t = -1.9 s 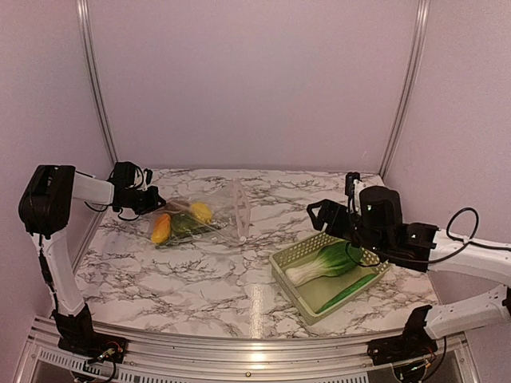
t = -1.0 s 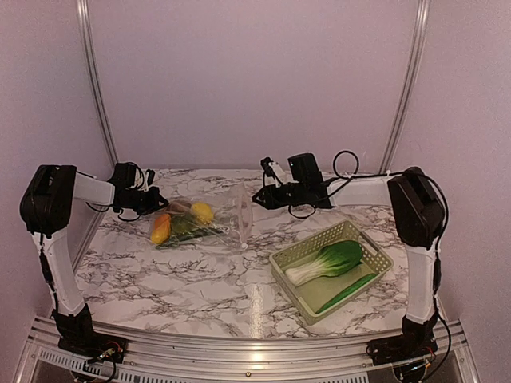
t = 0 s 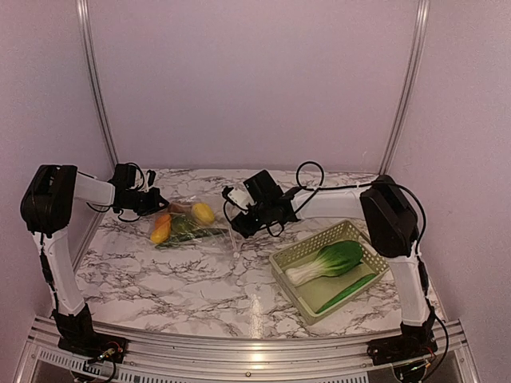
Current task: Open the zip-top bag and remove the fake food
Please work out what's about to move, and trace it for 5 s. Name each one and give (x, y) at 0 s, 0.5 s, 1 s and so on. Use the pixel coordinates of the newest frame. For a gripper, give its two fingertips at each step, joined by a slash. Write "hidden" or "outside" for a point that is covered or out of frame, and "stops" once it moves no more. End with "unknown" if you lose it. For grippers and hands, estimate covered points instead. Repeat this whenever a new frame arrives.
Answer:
clear zip-top bag: (198, 223) (200, 223) (199, 224) (200, 227) (200, 229) (200, 230) (195, 226) (193, 218) (192, 216) stops
dark green cucumber: (191, 237) (191, 237) (191, 237) (191, 240) (189, 242) (189, 242) (195, 230) (222, 225) (266, 208) (300, 224) (325, 251)
yellow lemon: (203, 213) (203, 213) (203, 213) (204, 216) (205, 220) (207, 221) (202, 219) (196, 218) stops
orange-yellow mango: (161, 228) (161, 228) (161, 228) (161, 230) (161, 231) (162, 231) (159, 232) (155, 232) stops
robot's left gripper: (168, 205)/(168, 205) (168, 205)/(168, 205) (168, 205)/(168, 205) (171, 207)/(171, 207) (173, 209)/(173, 209) (176, 210)/(176, 210) (166, 210)/(166, 210) (159, 209)/(159, 209) (156, 208)/(156, 208) stops
robot's right gripper: (235, 228)/(248, 214) (244, 225)/(260, 207) (237, 224)/(243, 213) (227, 227)/(231, 218) (222, 240)/(226, 229) (214, 248)/(216, 240) (224, 241)/(225, 237) (252, 231)/(254, 227) (293, 226)/(297, 223) (319, 249)/(324, 249) (329, 288)/(334, 289)

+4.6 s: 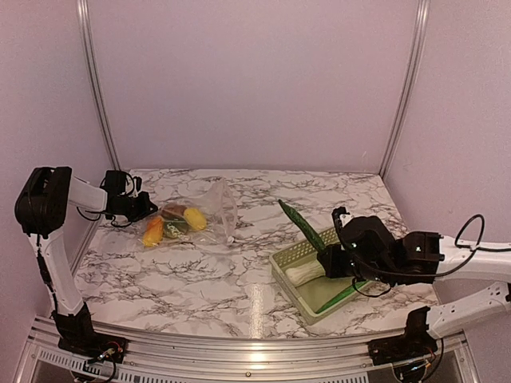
clear zip-top bag: (192, 215) (190, 213) (191, 214) (191, 214) (192, 216) (194, 219) (197, 228) (200, 236) (199, 237) (203, 241) (207, 243)
dark green cucumber: (304, 227) (329, 255) (329, 273) (331, 284) stops
yellow lemon: (195, 219) (192, 216) (192, 216) (193, 215) (193, 215) (193, 215) (197, 220) (201, 223) (201, 223) (209, 228) (217, 234)
round green-yellow fruit: (175, 227) (172, 226) (172, 225) (172, 225) (172, 225) (172, 226) (176, 228) (179, 230) (179, 230) (186, 235) (196, 244)
brown potato: (173, 214) (171, 212) (171, 212) (171, 212) (171, 212) (171, 212) (176, 215) (180, 217) (180, 217) (188, 222) (199, 228)
orange-yellow mango: (152, 231) (151, 230) (151, 230) (151, 230) (151, 230) (151, 231) (154, 231) (157, 232) (157, 232) (163, 235) (171, 244)
robot's left gripper: (156, 209)/(156, 209) (152, 208)/(152, 208) (153, 207)/(153, 207) (153, 207)/(153, 207) (155, 208)/(155, 208) (157, 209)/(157, 209) (162, 210)/(163, 210) (167, 211)/(167, 211) (168, 211)/(168, 211) (177, 214)/(177, 214) (187, 226)/(187, 226)
robot's right gripper: (319, 255)/(324, 255) (333, 288)/(338, 289) (338, 268)/(353, 276) (317, 241)/(341, 250) (295, 199)/(316, 198) (262, 212)/(271, 201) (242, 209)/(245, 199) (241, 222)/(242, 215) (241, 232)/(242, 225) (232, 236)/(233, 226) (220, 239)/(223, 223)

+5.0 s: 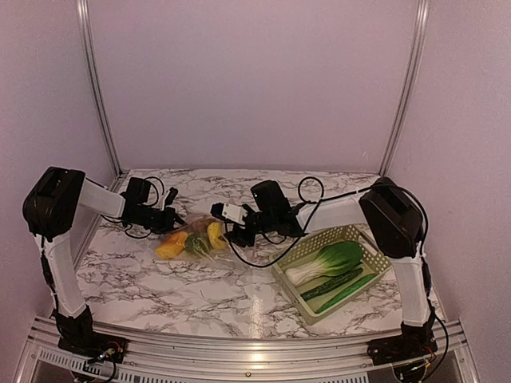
yellow lemon: (217, 235) (218, 235) (216, 232) (222, 235) (234, 232) (274, 247) (297, 259) (303, 256) (307, 254) stops
brown potato: (200, 228) (200, 227) (201, 226) (197, 225) (193, 227) stops
orange-yellow mango: (172, 245) (173, 246) (171, 247) (167, 246) (163, 245) stops
robot's left gripper: (187, 227)/(187, 227) (186, 231)/(186, 231) (187, 231)/(187, 231) (177, 223)/(177, 223) (171, 221)/(171, 221) stops
robot's right gripper: (220, 239)/(224, 224) (222, 250)/(229, 233) (212, 242)/(221, 226) (220, 244)/(228, 228) (232, 241)/(240, 225) (268, 256)/(277, 238) (293, 268)/(305, 253) (280, 254)/(299, 233) (260, 233)/(272, 218) (245, 235)/(249, 227) (236, 242)/(238, 231)

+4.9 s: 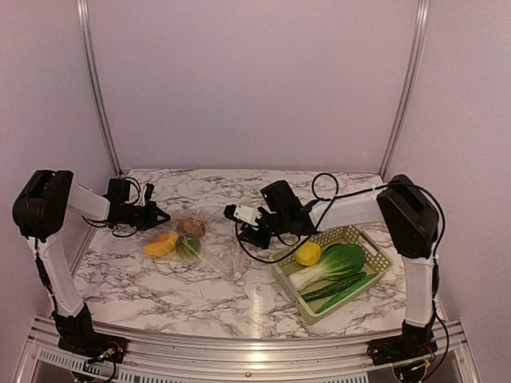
round green-yellow fruit: (188, 247) (192, 251) (198, 251) (198, 252) (210, 250) (235, 241) (302, 223) (331, 241) (335, 242) stops
robot's left gripper: (169, 218)/(169, 218) (180, 224)/(180, 224) (180, 233)/(180, 233) (180, 232)/(180, 232) (175, 228)/(175, 228) (166, 220)/(166, 220) stops
robot's right gripper: (238, 239)/(240, 230) (211, 261)/(214, 243) (197, 257)/(204, 237) (194, 263)/(203, 241) (205, 260)/(211, 244) (231, 251)/(239, 235) (297, 229)/(310, 218) (325, 235)/(346, 227) (314, 227)/(334, 217) (243, 225)/(252, 212) (232, 243)/(234, 236)

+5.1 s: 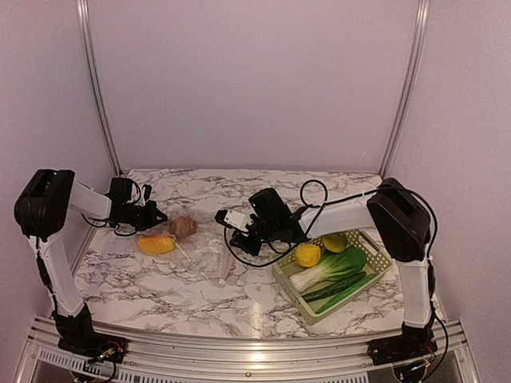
clear zip-top bag: (192, 242) (198, 242) (203, 244) (205, 244) (203, 238) (202, 238) (199, 241) (191, 239) stops
brown potato: (183, 227) (193, 229) (203, 231) (206, 234) (205, 236) (205, 237) (213, 240) (224, 237) (279, 220) (309, 252) (325, 271)
orange-yellow mango: (156, 243) (165, 245) (175, 248) (179, 249) (178, 251) (178, 251) (171, 250) (155, 245) stops
robot's left gripper: (166, 219)/(166, 219) (175, 222)/(175, 222) (187, 225)/(187, 225) (197, 231)/(197, 231) (199, 235)/(199, 235) (202, 236)/(202, 236) (185, 228)/(185, 228) (166, 223)/(166, 223) stops
robot's right gripper: (230, 244)/(233, 238) (215, 244)/(220, 232) (212, 241)/(216, 234) (212, 253)/(218, 239) (202, 244)/(211, 223) (198, 252)/(206, 232) (206, 254)/(213, 236) (217, 247)/(225, 229) (269, 231)/(282, 215) (299, 262)/(314, 248) (309, 275)/(330, 260)

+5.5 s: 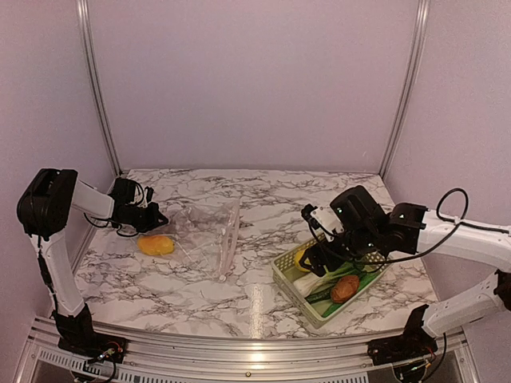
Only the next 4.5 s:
clear zip-top bag: (195, 238) (194, 239) (194, 240) (195, 242) (194, 247) (191, 250) (190, 251) (190, 250) (188, 246) (180, 235)
orange-yellow mango: (156, 245) (156, 245) (157, 245) (160, 245) (165, 246) (167, 247) (167, 247) (171, 249) (191, 254) (204, 239)
robot's left gripper: (167, 221)/(167, 221) (168, 222)/(168, 222) (169, 221)/(169, 221) (176, 224)/(176, 224) (187, 227)/(187, 227) (189, 228)/(189, 228) (191, 228)/(191, 228) (190, 228)/(190, 228) (175, 221)/(175, 221) (171, 220)/(171, 220)
robot's right gripper: (300, 263)/(321, 247) (240, 230)/(248, 217) (232, 242)/(235, 234) (216, 256)/(220, 237) (188, 260)/(191, 248) (182, 250)/(186, 240) (174, 255)/(181, 238) (179, 257)/(183, 247) (199, 265)/(203, 255) (216, 245)/(222, 234)

